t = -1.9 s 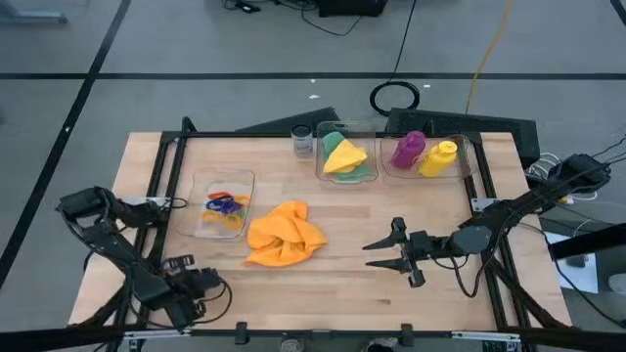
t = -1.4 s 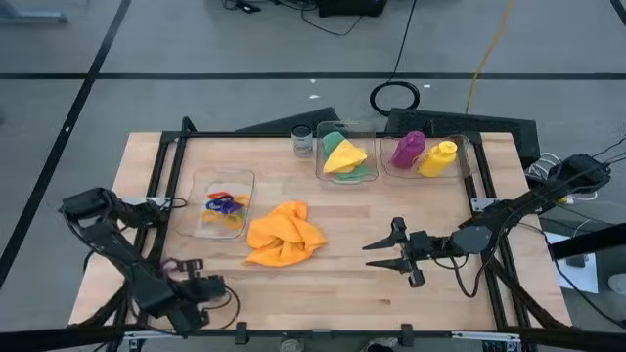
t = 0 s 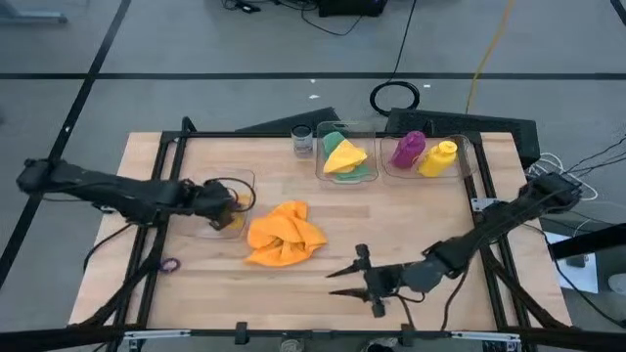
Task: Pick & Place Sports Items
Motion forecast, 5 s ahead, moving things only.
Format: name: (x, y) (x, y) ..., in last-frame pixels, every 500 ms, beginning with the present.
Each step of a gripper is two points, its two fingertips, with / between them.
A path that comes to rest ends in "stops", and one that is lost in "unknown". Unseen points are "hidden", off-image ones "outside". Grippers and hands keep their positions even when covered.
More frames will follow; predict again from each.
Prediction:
left gripper: (240, 205)/(240, 208) (237, 202)/(240, 209) (231, 198)/(238, 210) (219, 214)/(226, 231) (189, 241)/(195, 260) (171, 256)/(176, 276) (168, 259)/(173, 277) (168, 259)/(173, 274) (170, 264)/(172, 270) (177, 268)/(179, 272) (199, 238)/(201, 242)

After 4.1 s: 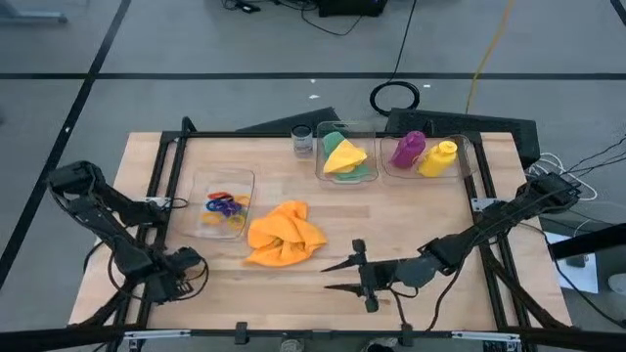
left gripper: (170, 265)/(172, 269) (179, 269)/(181, 273) (205, 230)/(206, 234) (228, 198)/(229, 201) (241, 193)/(242, 198) (245, 190)/(247, 204) (263, 197)/(265, 211) (281, 203)/(284, 219) (292, 209)/(295, 224) (294, 213)/(295, 228) (294, 215)/(295, 231)
right gripper: (320, 271)/(323, 287) (320, 270)/(323, 286) (320, 270)/(323, 286) (320, 270)/(323, 286) (320, 269)/(323, 285) (321, 266)/(324, 280) (320, 254)/(323, 264) (320, 243)/(321, 248) (321, 238)/(322, 240) stops

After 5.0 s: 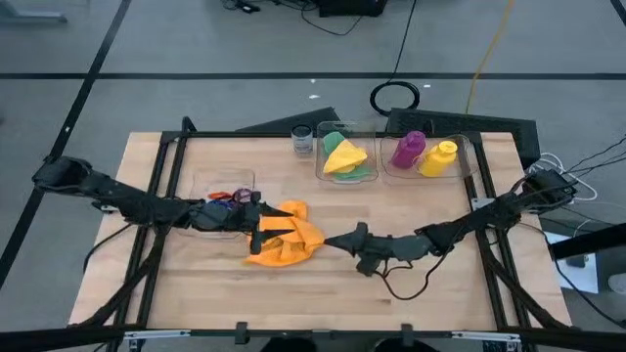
left gripper: (294, 215)/(295, 231) (291, 230)/(288, 247) (283, 242)/(279, 259) (283, 245)/(281, 263) (291, 247)/(288, 265) (290, 252)/(287, 269) (285, 257)/(282, 274) (279, 260)/(276, 277) (270, 254)/(268, 271) (268, 254)/(265, 270) (267, 251)/(265, 267)

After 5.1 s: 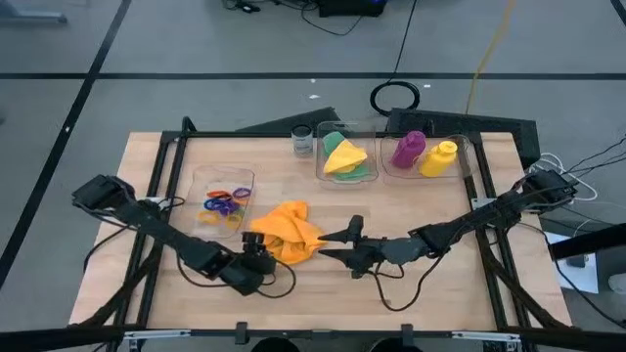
orange cloth: (286, 235) (286, 235) (287, 235) (287, 235) (288, 236) (289, 239) (289, 239) (292, 236) (291, 232) (294, 230) (307, 240)
left gripper: (267, 250)/(265, 266) (266, 252)/(265, 260) (264, 253)/(264, 257) (266, 253)/(266, 257) (271, 253)/(271, 257) (277, 253)/(276, 257) (277, 249)/(276, 253) (276, 241)/(275, 245) (273, 238)/(272, 242) (271, 236)/(270, 240) (280, 234)/(279, 238)
right gripper: (317, 239)/(318, 252) (317, 239)/(318, 252) (317, 239)/(318, 252) (317, 239)/(318, 252) (315, 242)/(317, 257) (309, 249)/(314, 264) (301, 250)/(308, 266) (301, 247)/(307, 261) (301, 242)/(306, 250) (308, 242)/(310, 244) (330, 230)/(334, 235)

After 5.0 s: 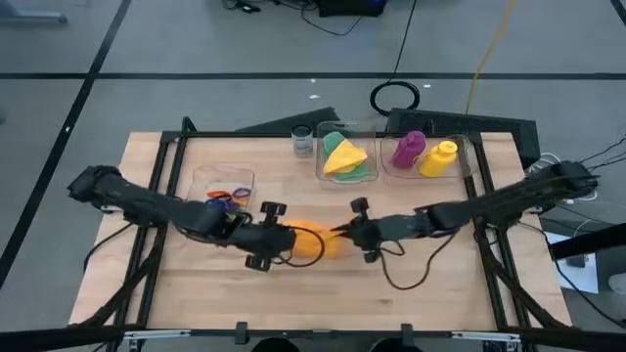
orange cloth: (307, 240) (315, 252) (318, 265) (320, 282) (320, 277) (320, 245) (318, 225) (316, 219) stops
left gripper: (280, 234)/(279, 238) (284, 238)/(283, 242) (284, 256)/(283, 260) (279, 275)/(278, 279) (283, 257)/(282, 261) (284, 212)/(283, 216) (282, 188)/(282, 192) (282, 179)/(282, 189) (280, 192)/(280, 206) (278, 218)/(277, 234) (278, 234)/(277, 250)
right gripper: (330, 230)/(334, 235) (345, 239)/(349, 242) (346, 262)/(348, 266) (354, 278)/(355, 281) (352, 260)/(354, 264) (348, 219)/(350, 223) (348, 199)/(349, 203) (349, 192)/(350, 203) (350, 202)/(353, 217) (351, 223)/(356, 239) (351, 236)/(358, 253)

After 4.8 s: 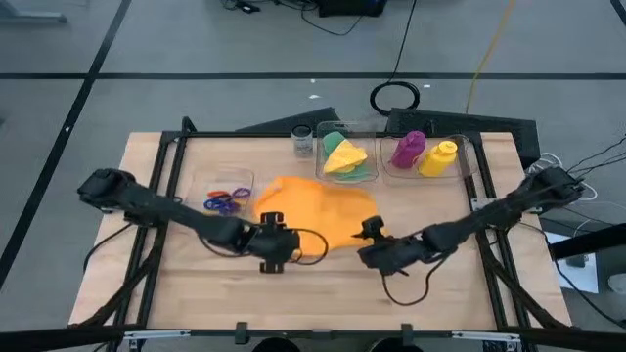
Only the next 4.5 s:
orange cloth: (315, 215) (316, 215) (316, 215) (317, 215) (325, 224) (332, 232) (334, 235) (334, 236) (335, 236) (341, 242)
right gripper: (351, 236)/(358, 252) (351, 237)/(357, 253) (352, 240)/(355, 251) (357, 243)/(358, 249) (372, 258)/(373, 261) (379, 267)/(380, 269) (378, 264)/(380, 272) (364, 255)/(367, 268) (342, 244)/(345, 260) (349, 256)/(352, 269)

